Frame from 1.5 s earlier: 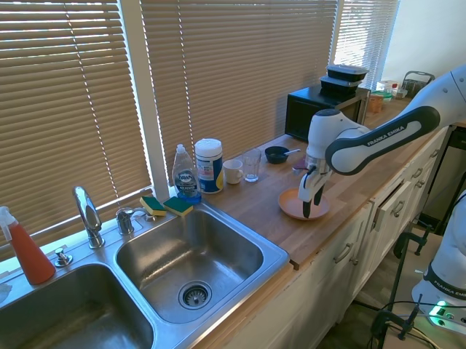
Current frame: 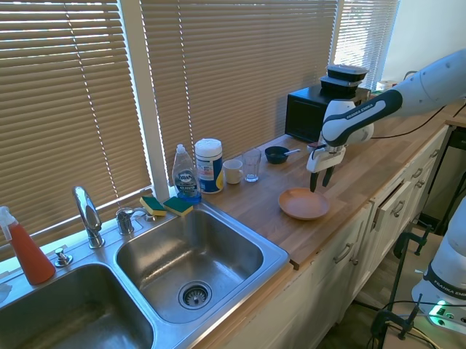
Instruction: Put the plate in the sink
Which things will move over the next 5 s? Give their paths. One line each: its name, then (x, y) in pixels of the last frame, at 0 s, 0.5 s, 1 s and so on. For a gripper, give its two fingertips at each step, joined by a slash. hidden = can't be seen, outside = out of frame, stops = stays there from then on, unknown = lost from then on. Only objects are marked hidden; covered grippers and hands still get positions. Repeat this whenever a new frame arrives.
orange plate: (304, 204) (304, 204) (301, 205) (296, 208) (288, 203) (281, 198) (263, 207) (230, 235) (203, 263) (200, 276) (200, 285)
robot gripper: (312, 192)/(324, 186) (309, 198)/(320, 193) (306, 198)/(316, 193) (305, 197)/(310, 194) (300, 192)/(304, 189) (295, 186)/(297, 184) (278, 192)/(280, 190) (245, 214)/(248, 212) (217, 238)/(220, 236) (208, 251)/(211, 249) (202, 239)/(211, 232)

